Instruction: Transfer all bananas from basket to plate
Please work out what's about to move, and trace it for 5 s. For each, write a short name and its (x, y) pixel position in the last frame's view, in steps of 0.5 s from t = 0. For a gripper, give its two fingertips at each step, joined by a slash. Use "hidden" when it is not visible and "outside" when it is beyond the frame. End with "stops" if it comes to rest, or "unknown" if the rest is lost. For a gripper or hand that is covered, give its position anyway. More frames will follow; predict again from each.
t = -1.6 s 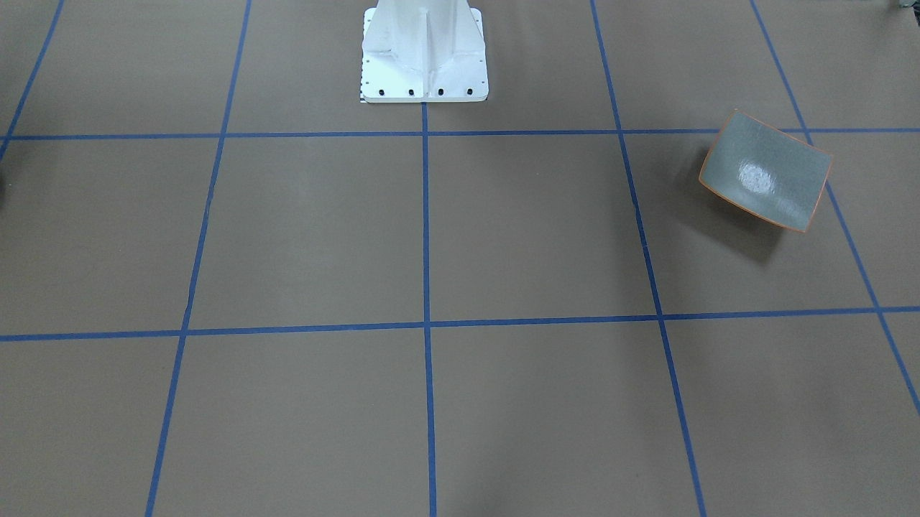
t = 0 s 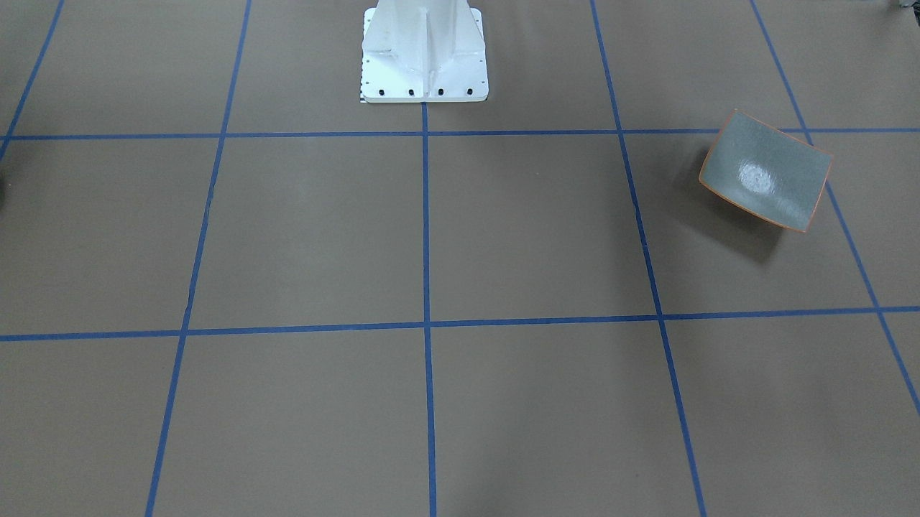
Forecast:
yellow banana with dark tip: hidden hidden hidden hidden hidden (279, 196) (352, 160) (364, 152) (376, 145) (382, 140) (382, 139)
robot's left gripper: outside outside outside outside/(907, 263) (866, 275)/(821, 266) (699, 256)/(662, 244) (547, 204)/(511, 188) (463, 169)/(425, 149) (432, 162)/(393, 141) (420, 169)/(380, 150) (411, 173)/(370, 156)
robot's right gripper: outside outside outside outside (172, 234)/(144, 240) (303, 163)/(276, 167) (375, 133)/(350, 137) (392, 122)/(368, 125) (394, 117)/(369, 120) stops

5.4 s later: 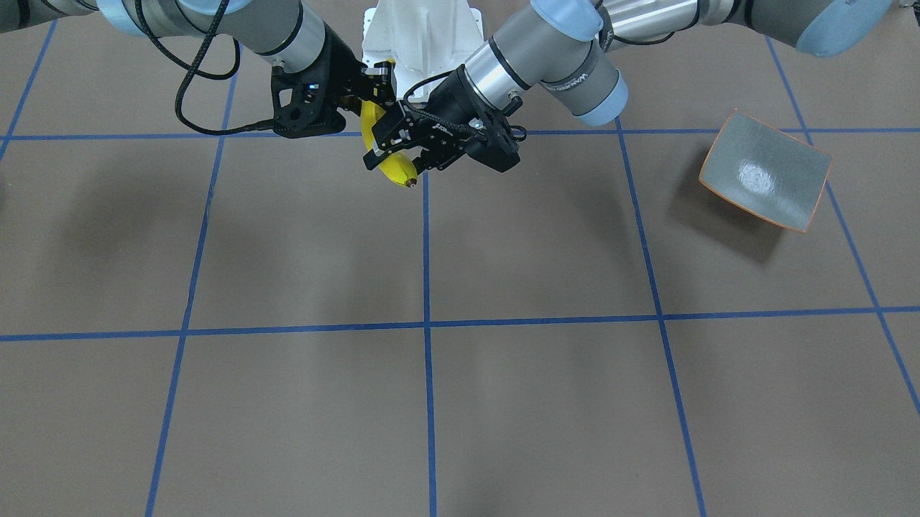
yellow banana with dark tip: (382, 138) (382, 137) (383, 137) (385, 138) (386, 139) (434, 161) (501, 188) (664, 175) (742, 157) (767, 163) (771, 170)
robot's left gripper: (405, 178)/(368, 164) (392, 174)/(366, 163) (389, 171)/(366, 162) (389, 173)/(370, 165) (392, 175)/(373, 168) (417, 191)/(398, 185) (517, 229)/(500, 227) (680, 219)/(661, 218) (765, 187)/(744, 189) (785, 194)/(765, 197) (791, 196)/(768, 200)
robot's right gripper: (395, 111)/(371, 115) (396, 109)/(371, 113) (395, 110)/(371, 113) (399, 108)/(364, 113) (406, 103)/(354, 111) (372, 103)/(320, 112) (270, 127)/(221, 133) (151, 178)/(99, 186) (118, 195)/(63, 203) stops

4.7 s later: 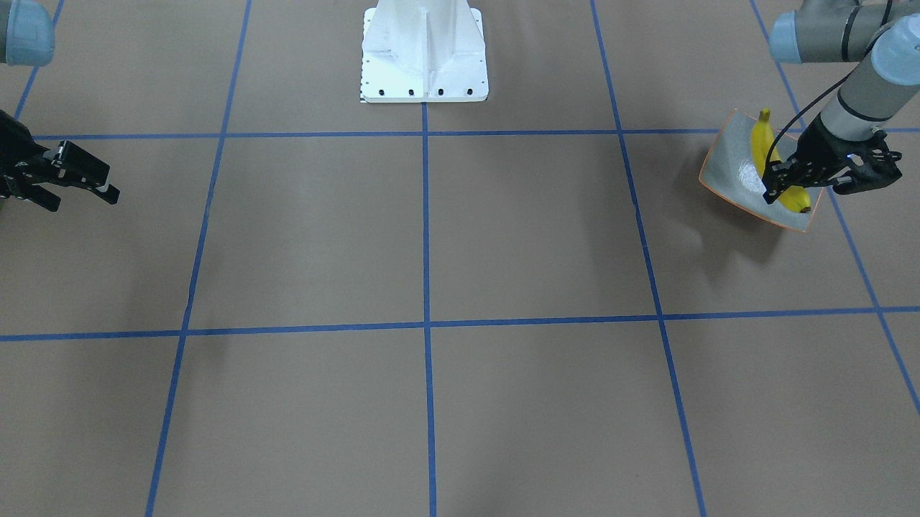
robot's left gripper: (787, 196)/(767, 200) (797, 193)/(766, 198) (818, 191)/(773, 196) (853, 206)/(801, 210) (856, 218)/(801, 221) (857, 219)/(801, 223) (855, 220)/(800, 223) stops
robot's right gripper: (117, 200)/(63, 207) (117, 200)/(62, 207) (108, 204)/(53, 210) (27, 223)/outside outside outside outside outside outside outside outside

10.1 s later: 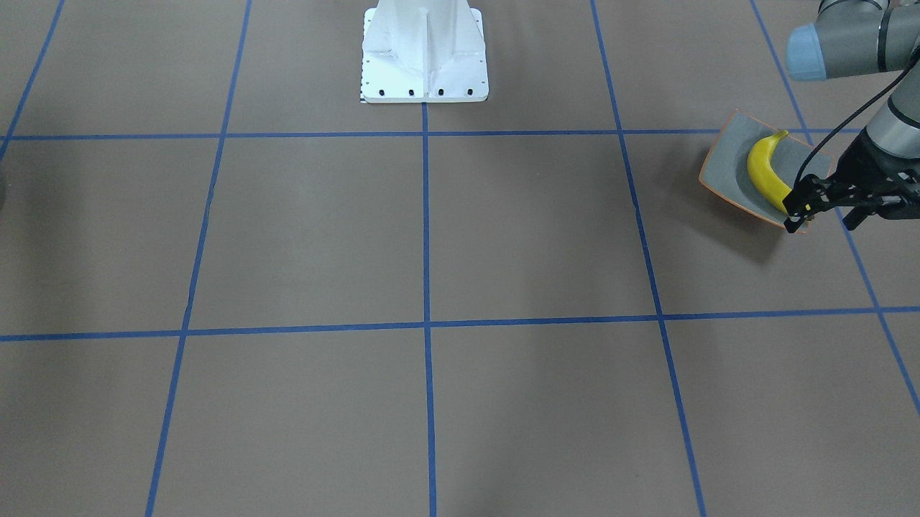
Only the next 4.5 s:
bright yellow banana: hidden hidden (151, 205) (232, 196) (319, 181) (357, 164) (375, 158) stops
robot's left gripper: (845, 226)/(790, 228) (837, 235)/(781, 236) (739, 247)/(687, 250) (629, 230)/(582, 228) (562, 202)/(523, 195) (494, 173)/(455, 158) (441, 157)/(401, 137) (424, 168)/(389, 142) (413, 180)/(381, 152) (400, 191)/(368, 164)
robot's right gripper: outside outside (107, 178)/(84, 189) (255, 177)/(234, 184) (335, 149)/(314, 155) (365, 135)/(345, 142) (376, 134)/(356, 142) stops

